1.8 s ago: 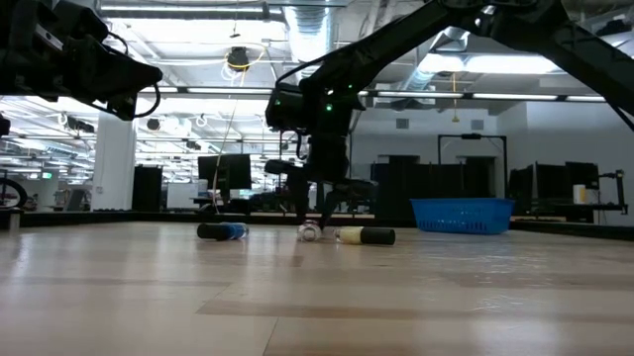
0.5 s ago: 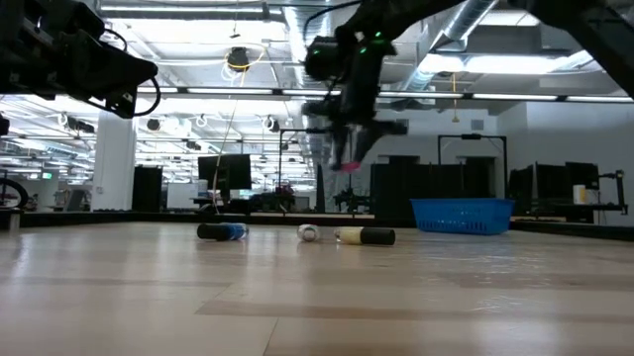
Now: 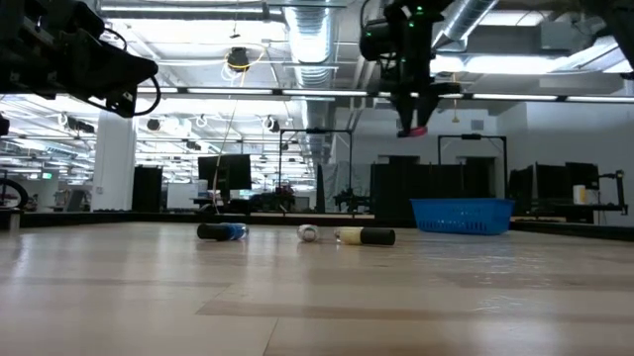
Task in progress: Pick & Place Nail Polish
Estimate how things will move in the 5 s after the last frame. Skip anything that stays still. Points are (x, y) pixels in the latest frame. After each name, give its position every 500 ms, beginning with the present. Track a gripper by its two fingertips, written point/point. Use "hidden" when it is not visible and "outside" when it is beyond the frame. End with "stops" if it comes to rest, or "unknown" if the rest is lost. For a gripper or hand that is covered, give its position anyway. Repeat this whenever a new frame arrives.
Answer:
pink nail polish bottle: (412, 132) (463, 176) hidden hidden hidden hidden hidden hidden hidden hidden hidden
pale yellow nail polish bottle: (365, 236) (365, 236) (365, 236) (365, 236) (365, 236) (365, 236) (365, 236) (365, 236) (367, 235) (369, 234) (363, 180)
right gripper: (406, 133)/(421, 131) (453, 179)/(468, 178) (439, 219)/(453, 219) (430, 218)/(458, 218) (399, 159)/(417, 163) (353, 148)/(371, 164) (348, 188)/(366, 198) (346, 222)/(362, 227) (351, 231)/(362, 232) (356, 240)/(362, 237) (349, 178)/(362, 183)

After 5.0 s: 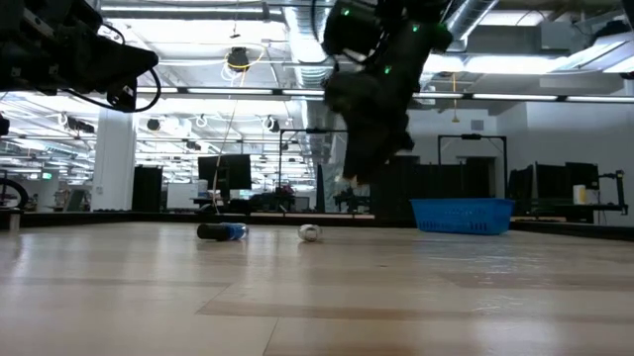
pale yellow nail polish bottle: (363, 180) (417, 140) (438, 181) hidden hidden hidden hidden hidden hidden hidden hidden
right gripper: (349, 178)/(362, 183) (407, 142)/(418, 143) (431, 184)/(441, 185) (435, 204)/(447, 204) (435, 219)/(448, 219) (421, 209)/(441, 210) (369, 153)/(385, 159) (328, 140)/(354, 151) (318, 175)/(344, 182) (309, 210)/(334, 212) (306, 232)/(330, 230)

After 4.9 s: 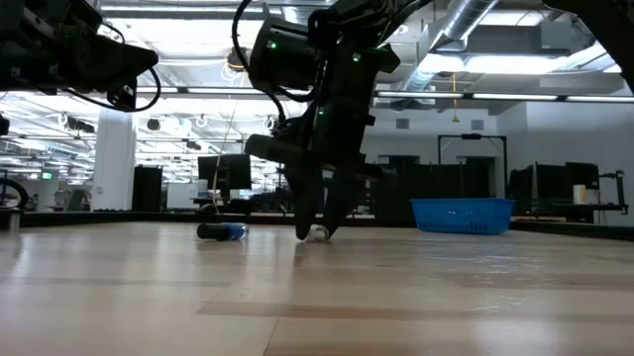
white nail polish bottle: (316, 233) (337, 204) (373, 162) (463, 169) (485, 195) hidden hidden hidden hidden hidden hidden
right gripper: (301, 238)/(326, 236) (324, 207)/(345, 204) (361, 165)/(377, 162) (453, 173)/(469, 171) (474, 199)/(488, 197) (474, 219)/(488, 218) (455, 201)/(474, 201) (405, 152)/(419, 157) (333, 99)/(340, 110) (265, 78)/(265, 93) (201, 107)/(196, 120)

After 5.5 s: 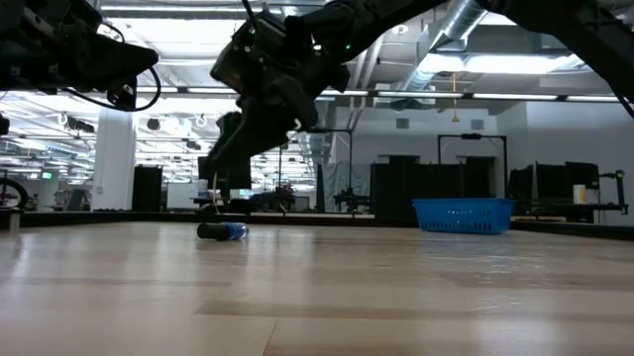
blue nail polish bottle: (222, 231) (222, 231) (225, 231) (228, 231) (261, 193) (344, 142) (408, 146) hidden hidden hidden hidden
right gripper: (208, 169)/(204, 178) (211, 205)/(207, 213) (217, 216)/(216, 223) (223, 228)/(224, 234) (257, 192)/(260, 197) (339, 139)/(343, 142) (403, 145)/(409, 146) (424, 173)/(434, 174) (436, 204)/(451, 206) (428, 151)/(440, 156) (420, 49)/(425, 62)

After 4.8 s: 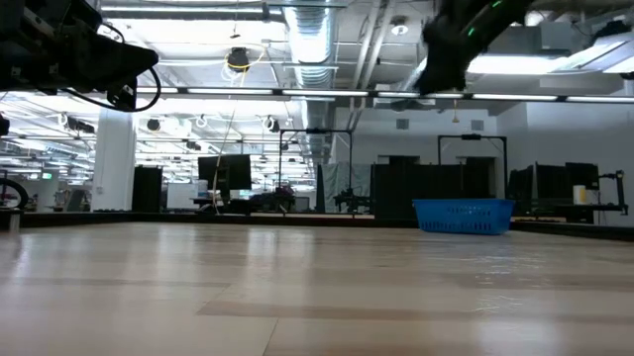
right gripper: (415, 86)/(422, 94) (445, 26)/(450, 32) (495, 4)/(501, 5) (498, 32)/(503, 34) (493, 71)/(496, 75) (491, 93)/(494, 97) stops

